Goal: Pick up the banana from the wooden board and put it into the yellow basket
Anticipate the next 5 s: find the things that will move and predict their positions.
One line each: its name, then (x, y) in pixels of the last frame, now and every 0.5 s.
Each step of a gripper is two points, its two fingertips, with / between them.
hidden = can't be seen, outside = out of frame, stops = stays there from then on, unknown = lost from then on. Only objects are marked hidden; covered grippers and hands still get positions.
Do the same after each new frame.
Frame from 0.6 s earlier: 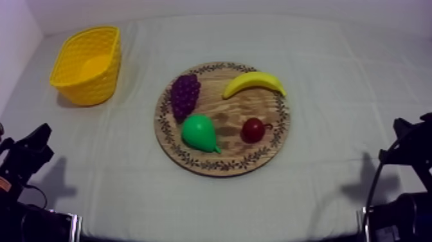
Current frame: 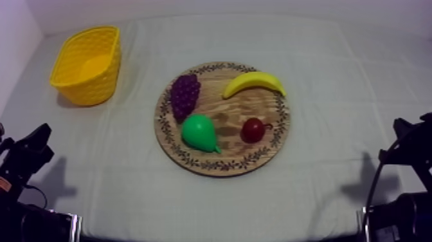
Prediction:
robot's left gripper: (49, 128)/(49, 128) (49, 121)/(50, 121) (37, 37)/(38, 37) outside outside (197, 46)/(201, 53) (212, 34)/(232, 61) (218, 48)/(236, 77) (229, 61)/(247, 85) (235, 66)/(253, 86) (235, 74)/(250, 90)

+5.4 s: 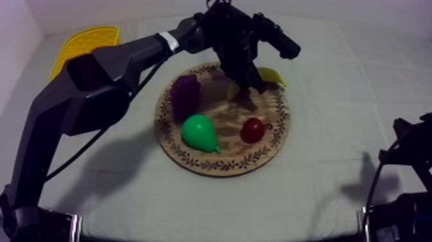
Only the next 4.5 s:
yellow banana: (255, 79) (248, 53) (178, 6) (115, 29) (84, 55) (85, 67) (85, 72) stops
robot's left gripper: (235, 79)/(246, 89) (228, 56)/(240, 66) (158, 18)/(173, 24) (88, 38)/(102, 40) (76, 65)/(89, 65) (80, 72)/(94, 71) (80, 65)/(93, 65) (83, 51)/(85, 51) (57, 84)/(57, 84) (47, 135)/(47, 135)

